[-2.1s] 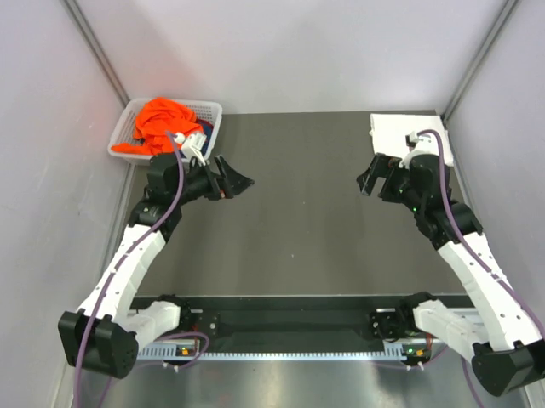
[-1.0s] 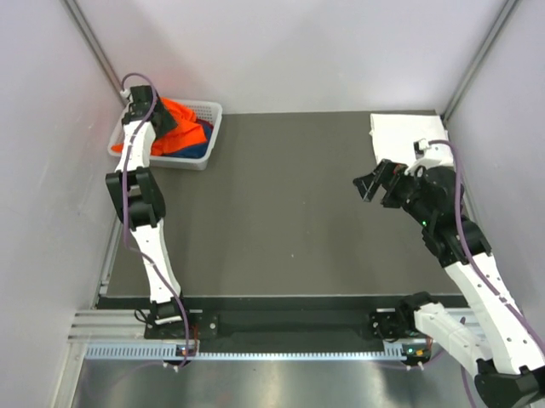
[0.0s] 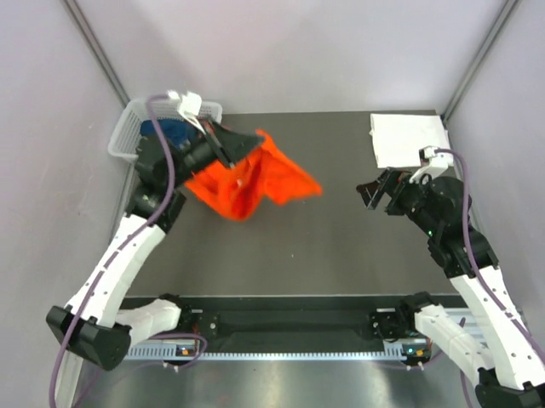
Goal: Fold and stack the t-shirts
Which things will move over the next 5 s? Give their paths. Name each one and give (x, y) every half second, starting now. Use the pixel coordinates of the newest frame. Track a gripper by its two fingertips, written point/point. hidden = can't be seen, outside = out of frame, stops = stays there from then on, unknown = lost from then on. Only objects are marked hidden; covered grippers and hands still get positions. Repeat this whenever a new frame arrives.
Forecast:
orange t-shirt: (250, 177) (268, 220) (268, 220) (268, 220) (265, 220) (273, 213) (278, 210) stops
robot's left gripper: (266, 137)/(266, 137) (267, 221)/(282, 218) (234, 237)/(250, 231) (246, 248)/(259, 242) (267, 201)/(267, 201) (304, 145)/(304, 145) (258, 158)/(275, 151) (208, 197)/(228, 186) (189, 216)/(205, 201) (186, 235)/(200, 221) (198, 235)/(202, 229)
robot's right gripper: (359, 185)/(386, 188) (344, 211)/(363, 212) (315, 256)/(333, 250) (314, 266)/(333, 259) (325, 256)/(325, 256) (344, 228)/(344, 228) (351, 222)/(363, 227) (351, 255)/(359, 262) (351, 265)/(355, 270) (358, 260)/(358, 260) (362, 256)/(362, 256)

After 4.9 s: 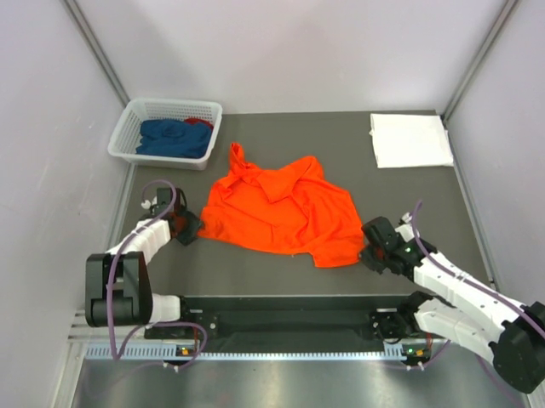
orange t-shirt: (280, 210) (287, 190) (296, 174) (308, 196) (310, 143) (360, 117) (358, 204) (317, 235) (299, 231) (297, 215) (298, 224)
robot's left gripper: (196, 237)/(203, 228) (200, 213)/(200, 213) (169, 118)/(169, 118) (191, 119)/(191, 119) (208, 62)/(208, 62) (200, 79)/(200, 79) (158, 125)/(158, 125) (203, 136)/(203, 136) (217, 147)/(217, 147) (212, 140)/(212, 140) (214, 159)/(214, 159)
robot's right gripper: (361, 257)/(361, 257) (369, 229)/(369, 229) (467, 153)/(467, 153) (455, 129)/(455, 129) (405, 44)/(405, 44) (492, 65)/(492, 65) outside (430, 127)/(430, 127) (361, 128)/(361, 128) (375, 133)/(375, 133) (386, 160)/(386, 160)

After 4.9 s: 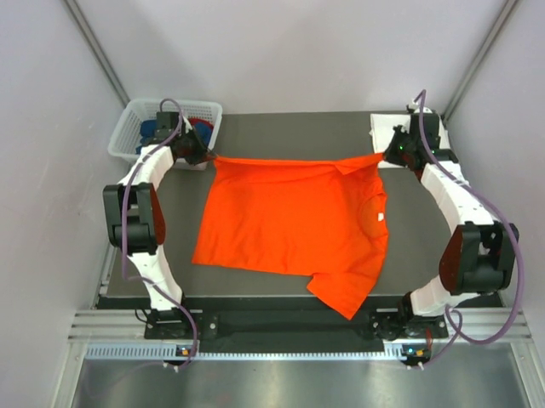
orange t-shirt: (298, 223) (299, 232) stops
robot's left gripper: (215, 156)/(215, 156) (214, 180)/(214, 180) (211, 198)/(211, 198) (206, 202)/(206, 202) (205, 194)/(213, 189) (225, 172)/(231, 168) (221, 174)/(227, 169) (227, 162)/(235, 159) (236, 180)/(243, 178) (230, 177)/(237, 174) (230, 177)/(237, 174)
robot's right gripper: (386, 155)/(386, 155) (383, 196)/(383, 196) (381, 211)/(381, 211) (376, 225)/(377, 225) (373, 204)/(384, 210) (363, 185)/(371, 188) (369, 180)/(376, 182) (370, 178)/(379, 181) (368, 187)/(371, 187) (380, 198)/(380, 198) (381, 199)/(388, 202)

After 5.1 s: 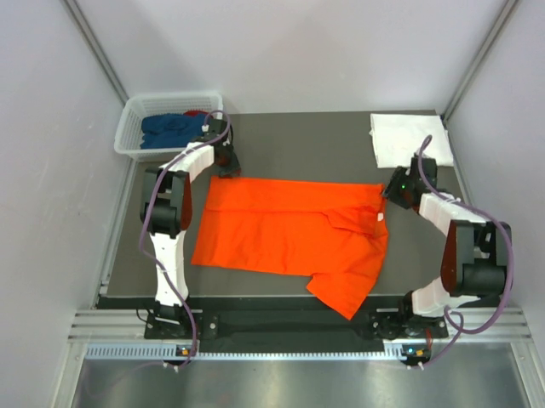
robot's left gripper: (230, 177)/(238, 174) (234, 175)/(241, 172) (238, 180)/(245, 177) (235, 181)/(242, 178) (235, 181)/(242, 178) (235, 181)/(242, 178) (234, 181)/(241, 178) (232, 180)/(240, 177) (228, 178)/(236, 175) (232, 170)/(241, 167) (301, 197)/(310, 196)
robot's right gripper: (383, 193)/(392, 198) (381, 179)/(387, 182) (384, 185)/(384, 185) (385, 195)/(387, 195) (385, 182)/(389, 185) (380, 184)/(381, 185) (386, 195)/(386, 195) (385, 184)/(385, 184) (384, 167)/(384, 167) (388, 173)/(394, 177) (370, 206)/(374, 209)

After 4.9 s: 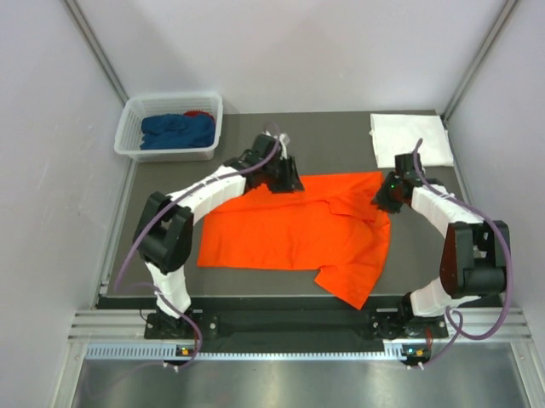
robot's left gripper: (294, 191)/(303, 189) (321, 210)/(329, 207) (325, 213)/(333, 210) (329, 213)/(335, 211) (332, 211)/(338, 209) (332, 213)/(338, 210) (331, 212)/(338, 210) (332, 212)/(334, 211) (333, 212)/(333, 212) (331, 211)/(331, 211) (334, 206)/(334, 206)
robot's right gripper: (373, 203)/(378, 206) (369, 215)/(374, 218) (373, 215)/(378, 219) (373, 216)/(378, 219) (374, 217)/(376, 219) (374, 217)/(376, 218) (374, 217)/(376, 218) (375, 217)/(375, 217) (375, 217)/(375, 217) (381, 212)/(381, 212) (384, 211)/(384, 211)

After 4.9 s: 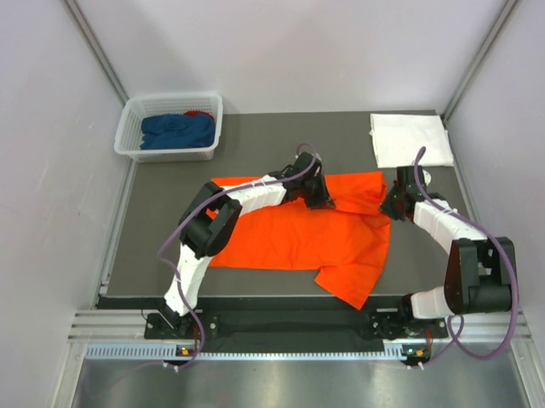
robot's left gripper: (334, 206)/(334, 206) (333, 208)/(333, 208) (310, 218)/(317, 217) (225, 209)/(233, 206) (210, 220)/(219, 215) (213, 216)/(223, 211) (211, 216)/(220, 211) (215, 211)/(215, 211) (211, 208)/(211, 208) (208, 205)/(216, 201) (225, 194)/(232, 189)
robot's right gripper: (384, 211)/(384, 211) (385, 211)/(385, 211) (386, 218)/(389, 220) (372, 208)/(375, 209) (370, 210)/(374, 211) (373, 216)/(377, 218) (378, 219)/(381, 221) (386, 222)/(386, 222) (390, 222)/(390, 222) (381, 211)/(388, 215) (377, 212)/(381, 214)

